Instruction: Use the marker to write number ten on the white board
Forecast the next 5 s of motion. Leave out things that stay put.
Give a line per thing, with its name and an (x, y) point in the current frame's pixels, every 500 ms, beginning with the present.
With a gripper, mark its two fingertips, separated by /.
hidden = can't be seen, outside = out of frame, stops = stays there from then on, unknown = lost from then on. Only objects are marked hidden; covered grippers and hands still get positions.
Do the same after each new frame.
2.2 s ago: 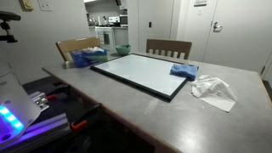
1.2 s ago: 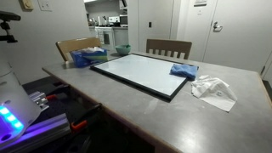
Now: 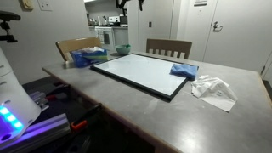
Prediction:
gripper: (141, 10)/(126, 16) (133, 14)/(120, 19) (133, 22)/(120, 25) (133, 27)/(121, 29) (132, 31)/(121, 32) (130, 38)/(121, 39) (132, 41)/(123, 42) (131, 43)/(123, 44) (130, 46)/(122, 46) stops

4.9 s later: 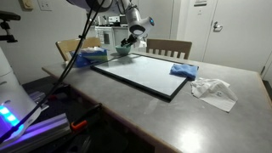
green and white marker: (125, 48) (125, 48) (125, 48) (125, 48) (124, 48) (124, 46) (125, 40) (132, 30) (137, 34) (142, 39) (139, 43)
gripper: (129, 46)/(121, 47) (128, 46)/(122, 47) (129, 47)/(122, 48) (128, 48)/(123, 48) (126, 48)/(124, 48) (125, 47)/(123, 47) (126, 39)/(125, 39) (132, 28)/(131, 28) (138, 26)/(136, 25) (144, 35)/(141, 35) (140, 41)/(138, 41)

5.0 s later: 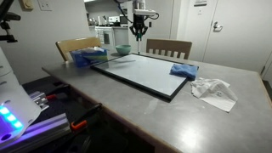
green and white marker: (139, 43) (137, 42) (142, 31) (133, 27) (132, 28) (135, 37) (136, 42) (136, 47) (137, 51) stops
gripper: (140, 41)/(138, 41) (138, 39)/(135, 40) (142, 28)/(140, 29) (132, 23)/(130, 24) (131, 26)/(129, 27) (136, 34)/(133, 34) (137, 40)/(134, 40) (138, 45)/(135, 45) (138, 48)/(135, 49) stops

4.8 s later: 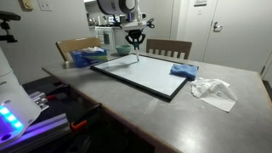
green and white marker: (137, 51) (135, 52) (133, 52) (134, 51) (138, 49) (142, 48) (142, 50) (141, 51) (141, 52) stops
gripper: (138, 49)/(136, 49) (137, 49)/(135, 50) (135, 50)/(132, 50) (135, 50)/(132, 50) (138, 46)/(136, 46) (144, 45)/(141, 46) (144, 47)/(141, 48) (143, 49)/(140, 49) (142, 50)/(140, 50) stops

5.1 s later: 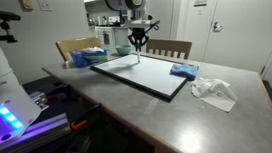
green and white marker: (139, 53) (136, 54) (135, 55) (134, 56) (138, 56) (140, 56) stops
gripper: (140, 51)/(137, 51) (138, 53)/(135, 53) (136, 55)/(133, 55) (136, 56)/(133, 55) (140, 56)/(136, 56) (141, 56)/(138, 56) (142, 58)/(139, 58) stops

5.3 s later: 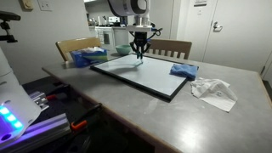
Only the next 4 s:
green and white marker: (141, 58) (141, 48) (141, 38) (135, 35) (128, 39) (125, 44) (127, 47) stops
gripper: (142, 59)/(139, 59) (145, 50)/(142, 51) (142, 38)/(140, 38) (137, 35)/(135, 35) (128, 40)/(126, 40) (125, 45)/(123, 45) (127, 46)/(125, 46) (129, 48)/(127, 48) (130, 48)/(129, 48)

